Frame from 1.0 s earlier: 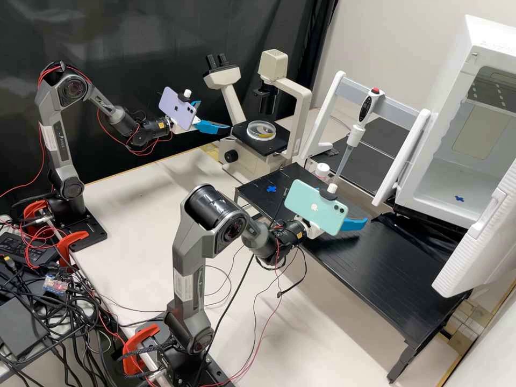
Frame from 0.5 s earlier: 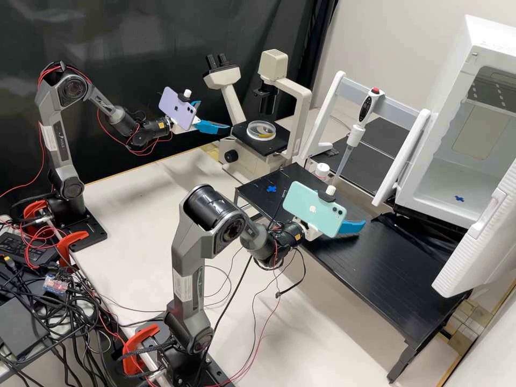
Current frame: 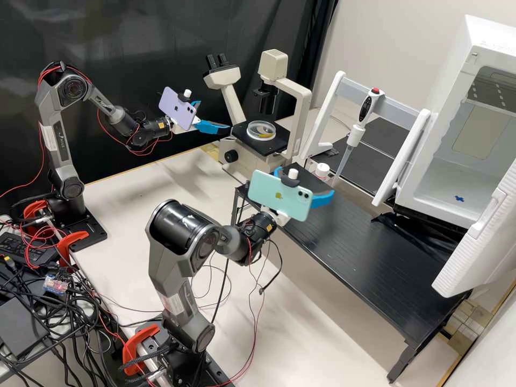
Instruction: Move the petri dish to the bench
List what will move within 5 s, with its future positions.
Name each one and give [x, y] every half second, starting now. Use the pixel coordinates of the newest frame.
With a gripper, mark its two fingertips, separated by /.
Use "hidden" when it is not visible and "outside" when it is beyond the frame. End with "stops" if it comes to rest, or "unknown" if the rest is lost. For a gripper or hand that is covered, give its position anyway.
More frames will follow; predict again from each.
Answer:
robot's right gripper: [332, 192]/[282, 169] [295, 154]/[243, 145] [272, 131]/[221, 128] [268, 121]/[219, 119] [271, 122]/[225, 120] [282, 132]/[238, 125] [272, 141]/[246, 134] [271, 142]/[245, 136] [272, 142]/[246, 135] stops

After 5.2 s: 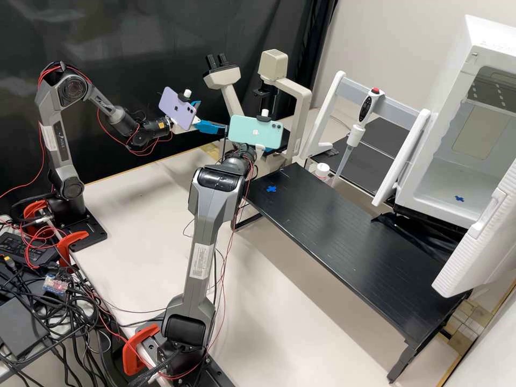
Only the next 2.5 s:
robot's right gripper: [276, 144]/[249, 137] [285, 154]/[257, 145] [300, 177]/[271, 167] [291, 188]/[261, 179] [300, 192]/[251, 179] [299, 190]/[249, 176]

